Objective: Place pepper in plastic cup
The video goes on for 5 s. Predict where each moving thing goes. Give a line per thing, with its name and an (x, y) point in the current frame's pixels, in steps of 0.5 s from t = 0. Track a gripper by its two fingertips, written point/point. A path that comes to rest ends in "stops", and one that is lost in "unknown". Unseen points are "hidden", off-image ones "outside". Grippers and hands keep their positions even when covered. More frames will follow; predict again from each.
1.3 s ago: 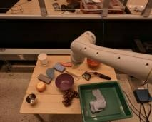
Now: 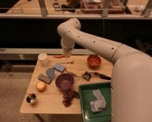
red chili pepper: (60, 56) (58, 56) (56, 56) (54, 57) (51, 59) (49, 62) (49, 63) (50, 64) (50, 65) (51, 66) (51, 66)
robot's right gripper: (66, 55)/(65, 55) (65, 52)/(64, 51) (63, 53)/(62, 52) (61, 55)/(60, 54) (57, 56)/(57, 56) (54, 59)/(53, 58) (53, 61)/(52, 61) (55, 60)/(55, 60) (56, 60)/(55, 60) (54, 62)/(54, 61) (54, 62)/(53, 62)

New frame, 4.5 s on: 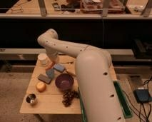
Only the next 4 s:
red chili pepper: (51, 66) (51, 66) (52, 66) (52, 66) (52, 68) stops
robot's right gripper: (54, 62)/(54, 61) (54, 62)/(53, 62) (55, 61)/(54, 61) (56, 61)/(55, 61) (56, 62)/(55, 62) (54, 64)/(53, 63) (57, 65)/(49, 63) (59, 66)/(47, 61) (59, 66)/(47, 61)

